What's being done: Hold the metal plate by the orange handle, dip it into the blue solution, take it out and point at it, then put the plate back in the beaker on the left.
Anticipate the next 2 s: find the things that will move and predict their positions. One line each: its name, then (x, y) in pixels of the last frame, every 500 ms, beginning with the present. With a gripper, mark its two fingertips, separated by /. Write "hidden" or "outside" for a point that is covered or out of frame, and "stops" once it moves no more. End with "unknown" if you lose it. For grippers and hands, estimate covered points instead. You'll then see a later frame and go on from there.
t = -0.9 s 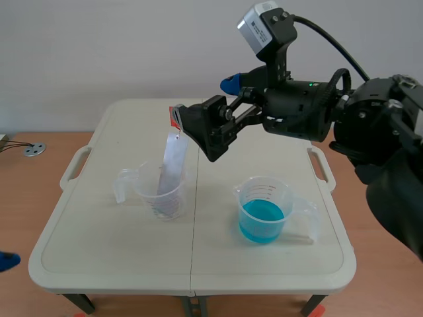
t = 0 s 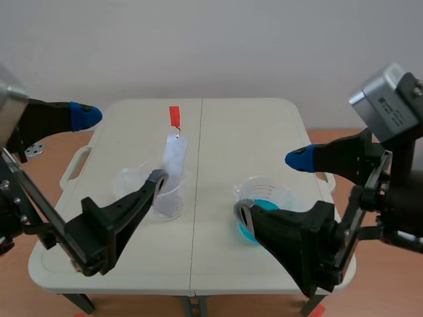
robot's left gripper: (97, 120)/(156, 169) (114, 135)/(172, 183) stops
robot's right gripper: (247, 204)/(292, 162) (253, 220)/(299, 178) stops

